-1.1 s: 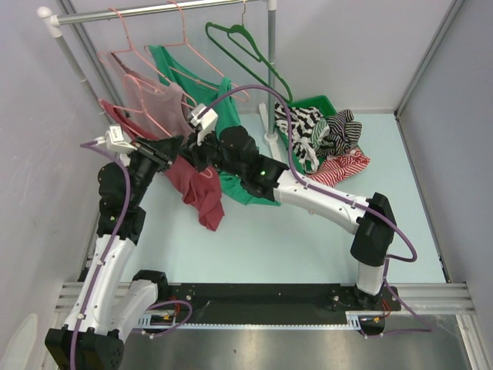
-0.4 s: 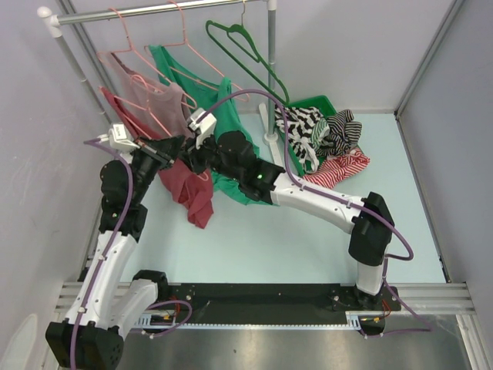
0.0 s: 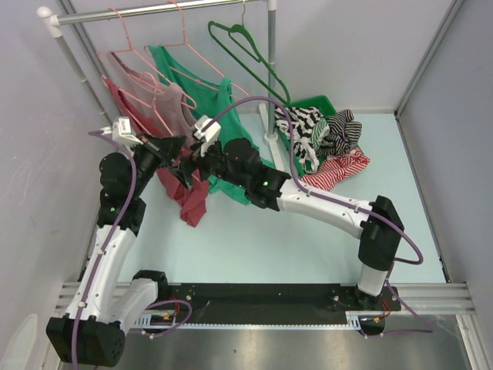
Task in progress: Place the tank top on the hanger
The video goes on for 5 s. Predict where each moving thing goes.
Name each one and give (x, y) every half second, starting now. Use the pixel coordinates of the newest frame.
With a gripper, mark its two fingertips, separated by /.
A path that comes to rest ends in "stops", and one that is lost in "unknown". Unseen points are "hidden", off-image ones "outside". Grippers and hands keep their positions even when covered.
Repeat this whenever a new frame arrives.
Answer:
dark red tank top: (168, 160) (165, 160) (149, 148) (142, 141) (149, 145) (154, 141) (148, 124) (146, 119) (146, 124) (146, 127) (145, 130)
pink wire hanger: (153, 121) (146, 120) (125, 97) (118, 86) (130, 92) (137, 83) (128, 63) (125, 58) (126, 62) (127, 67) (128, 69)
robot's left gripper: (183, 135)/(183, 135) (173, 134)/(173, 134) (154, 108)/(154, 108) (145, 90)/(145, 90) (165, 107)/(165, 107) (168, 92)/(168, 92) (155, 67)/(155, 67) (148, 57)/(148, 57) (149, 64)/(149, 64) (148, 74)/(150, 68) (139, 84)/(146, 64)
robot's right gripper: (170, 169)/(190, 147) (193, 164)/(216, 142) (219, 171)/(243, 151) (222, 174)/(246, 154) (222, 176)/(246, 156) (223, 177)/(247, 158) (224, 179)/(247, 160) (224, 180)/(248, 161) (225, 182)/(248, 163) (225, 182)/(248, 163) (229, 182)/(253, 163)

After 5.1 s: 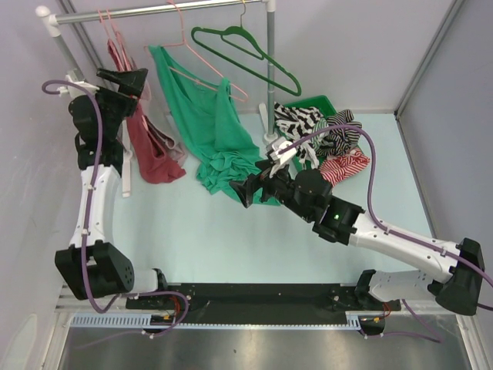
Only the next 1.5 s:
robot's left gripper: (137, 89)/(144, 70) (106, 113)/(123, 95) (125, 176)/(147, 162) (135, 178)/(160, 171)
robot's right gripper: (231, 182)/(255, 163) (262, 169)/(287, 158) (325, 170)/(350, 171) (334, 182)/(360, 184)

